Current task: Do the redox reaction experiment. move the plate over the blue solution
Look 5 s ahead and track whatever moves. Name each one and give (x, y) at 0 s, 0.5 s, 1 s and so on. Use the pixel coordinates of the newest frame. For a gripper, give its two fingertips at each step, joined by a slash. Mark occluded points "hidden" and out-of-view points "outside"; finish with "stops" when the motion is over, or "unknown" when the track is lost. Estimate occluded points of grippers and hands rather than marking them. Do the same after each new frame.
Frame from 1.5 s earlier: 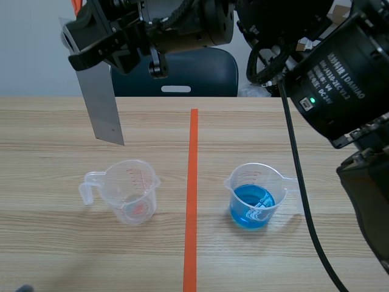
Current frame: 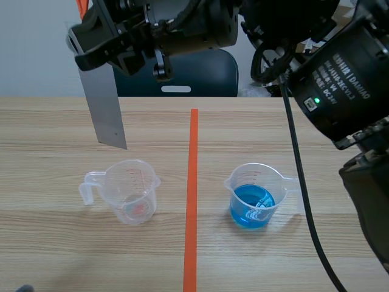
metal plate with orange strap: (100, 85) (174, 75) (237, 96) (262, 104) (279, 109) (291, 116) (289, 127) stops
robot's left gripper: outside/(13, 288) outside/(13, 288) outside outside outside (22, 80)/(22, 80) (18, 99)/(18, 99) (25, 119)/(25, 119) (85, 115)/(85, 115) (148, 114)/(148, 114) (167, 126)/(167, 126)
robot's right gripper: (78, 39)/(79, 38) (160, 32)/(160, 32) (230, 60)/(231, 60) (280, 64)/(281, 63) (284, 70)/(285, 69) (291, 89)/(291, 88) (291, 92)/(291, 92) stops

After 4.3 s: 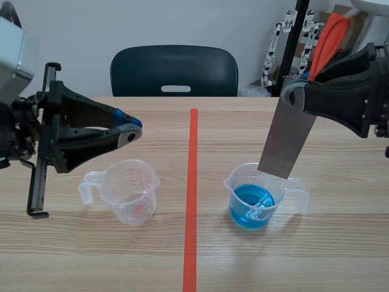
robot's left gripper: (132, 119)/(132, 119) (163, 119)/(163, 119) (176, 136)/(176, 136) (186, 125)/(186, 125) (194, 126)/(194, 126) (197, 128)/(197, 128) stops

